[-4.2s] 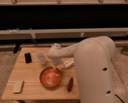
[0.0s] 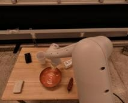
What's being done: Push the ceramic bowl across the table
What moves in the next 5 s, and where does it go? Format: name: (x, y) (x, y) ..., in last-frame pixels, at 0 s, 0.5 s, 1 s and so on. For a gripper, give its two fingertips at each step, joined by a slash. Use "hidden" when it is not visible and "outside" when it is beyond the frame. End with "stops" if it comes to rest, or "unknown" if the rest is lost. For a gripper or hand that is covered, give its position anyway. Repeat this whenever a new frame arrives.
robot's right gripper: (53, 70)/(61, 63) (53, 70)/(61, 63) (53, 70)/(60, 63) (53, 70)/(60, 63) (53, 70)/(60, 64) (53, 71)/(60, 64) (53, 72)/(60, 64) (52, 71)/(59, 63) (53, 69)/(59, 62) stops

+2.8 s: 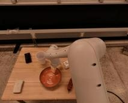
robot's right gripper: (53, 71)/(60, 64) (52, 71)/(59, 63) (53, 69)/(59, 62) (52, 69)/(59, 62) stops

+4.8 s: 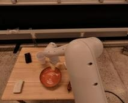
orange ceramic bowl: (51, 77) (51, 77) (51, 77) (51, 76) (51, 76) (51, 76) (51, 76) (51, 76) (51, 76) (51, 75) (51, 74)
robot's right gripper: (53, 69)/(58, 61) (53, 69)/(58, 61) (53, 69)/(59, 61) (53, 69)/(59, 61) (53, 68)/(58, 60) (53, 68)/(58, 60) (53, 68)/(58, 60) (53, 68)/(58, 60) (53, 68)/(57, 60) (53, 68)/(57, 59) (52, 67)/(56, 59)

